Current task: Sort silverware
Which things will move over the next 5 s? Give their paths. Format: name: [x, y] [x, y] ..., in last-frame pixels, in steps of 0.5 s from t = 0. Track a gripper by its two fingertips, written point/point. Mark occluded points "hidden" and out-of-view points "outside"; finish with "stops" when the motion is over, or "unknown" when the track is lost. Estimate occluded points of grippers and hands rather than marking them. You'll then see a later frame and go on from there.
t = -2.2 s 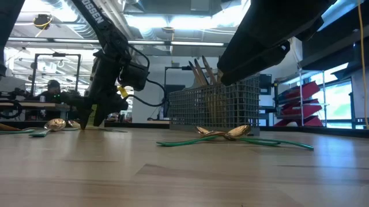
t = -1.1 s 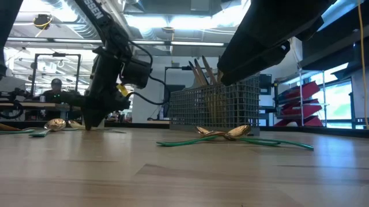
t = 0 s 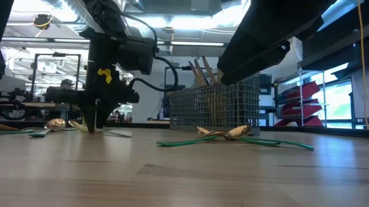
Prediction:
cream-handled knife: [104, 132] [124, 135] [129, 136] [142, 135] stops
robot's left gripper: [95, 137]/[89, 138] [119, 135]/[114, 136] [120, 135]/[114, 135] [130, 133]/[129, 133] [138, 95]/[138, 95] [125, 121]/[107, 123] [140, 108]/[122, 105] [125, 83]/[112, 84] [110, 111]/[93, 112] [114, 131]/[95, 135] [111, 142]/[99, 144]
robot's right gripper: [219, 72]/[222, 84] [219, 72]/[222, 84] [221, 71]/[224, 84] [256, 18]/[250, 43] outside outside outside outside outside stops

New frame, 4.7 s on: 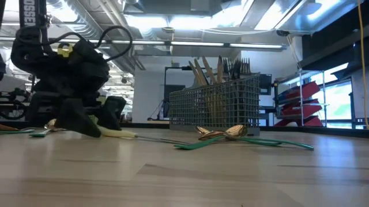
cream-handled knife: [140, 137] [144, 134] [158, 106] [150, 44] [134, 1] hidden hidden hidden hidden hidden hidden
robot's left gripper: [116, 136]/[97, 139] [110, 141]/[104, 142] [123, 113]/[119, 112] [121, 58]/[117, 56] [123, 9]/[120, 6] [149, 1]/[150, 1] outside outside outside outside outside
robot's right gripper: outside outside outside outside [231, 42]/[244, 68] outside/[180, 10] outside outside outside outside outside

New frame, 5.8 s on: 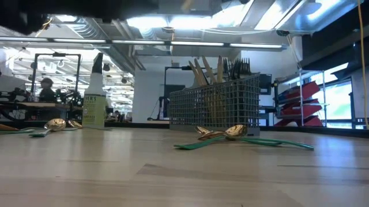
cream-handled knife: [189, 1] [206, 33] [215, 65] [218, 76] [217, 89] stops
gold spoon with green handle: [255, 140] [255, 140] [255, 140] [255, 140] [255, 140] [255, 140] [255, 140] [255, 140] [255, 140] [253, 132] [242, 93]
robot's left gripper: [152, 8]/[158, 8] [155, 55]/[156, 53] [155, 56]/[156, 53] [155, 59]/[155, 57] [155, 58]/[155, 56] [156, 58]/[150, 54] [151, 54]/[135, 49] [150, 60]/[133, 56] [149, 63]/[132, 59] stops
robot's right gripper: outside [206, 34]/[207, 35] [212, 52]/[213, 52] [210, 56]/[213, 56] [203, 45]/[207, 46] outside [233, 32]/[230, 36] [230, 105]/[230, 104] [231, 138]/[233, 134] [229, 151]/[230, 148] [230, 133]/[230, 133]

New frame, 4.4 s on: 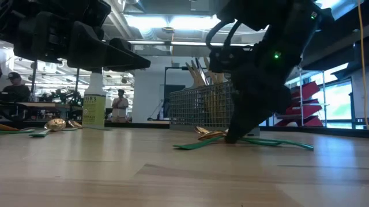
gold spoon with green handle: [255, 140] [244, 101] [233, 61] [230, 34] [227, 7] [218, 7] [209, 14] [199, 21] [198, 20] [199, 18] [199, 17]
robot's left gripper: [148, 64]/[132, 61] [149, 64]/[132, 62] [149, 64]/[132, 61] [148, 10]/[130, 23] outside outside outside outside outside outside outside
robot's right gripper: [228, 146]/[229, 143] [230, 141]/[230, 141] [200, 52]/[200, 53] outside outside outside [172, 12]/[172, 12] [172, 12]/[172, 12] [173, 10]/[173, 10] [173, 7]/[173, 7] [174, 6]/[174, 6]

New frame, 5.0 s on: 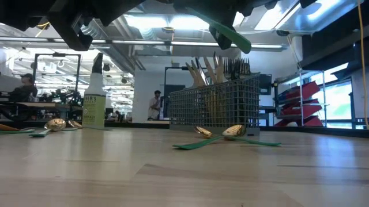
gold spoon with green handle: [199, 17] [199, 23] [198, 30] [198, 36] [198, 36] [195, 50] [191, 39] [188, 26] [186, 12] [179, 28] [182, 59]
robot's left gripper: outside outside outside outside outside [153, 13]/[153, 13] [160, 24]/[160, 24] outside outside [166, 10]/[166, 10] [172, 43]/[172, 43]
robot's right gripper: [174, 6]/[174, 6] [174, 7]/[174, 7] [173, 4]/[174, 18] [180, 3]/[182, 38] [209, 1]/[210, 34] [236, 38]/[242, 56] [278, 67]/[285, 77] [282, 50]/[291, 61] [290, 92]/[301, 105] [284, 89]/[296, 103] [283, 88]/[295, 102]

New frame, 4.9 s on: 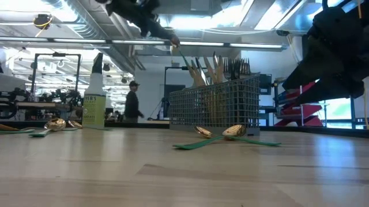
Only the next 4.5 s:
gold spoon with green handle: [183, 57] [180, 67] [178, 78] [179, 90] [181, 101] [182, 106] [182, 106] [182, 106] hidden hidden
robot's left gripper: [171, 38]/[171, 38] [169, 49]/[169, 49] [171, 58]/[171, 58] [173, 66]/[173, 66] [173, 66]/[173, 68] [177, 52]/[177, 53] [174, 55]/[173, 53] [179, 108]/[179, 106] [194, 126]/[196, 124] [195, 125]/[197, 123]
robot's right gripper: [283, 88]/[295, 102] [281, 96]/[293, 109] [280, 105]/[292, 116] [279, 104]/[291, 116] [279, 104]/[291, 116] [279, 104]/[291, 116] [276, 106]/[289, 118] [271, 106]/[283, 118] [254, 128]/[263, 128] [233, 140]/[245, 134]

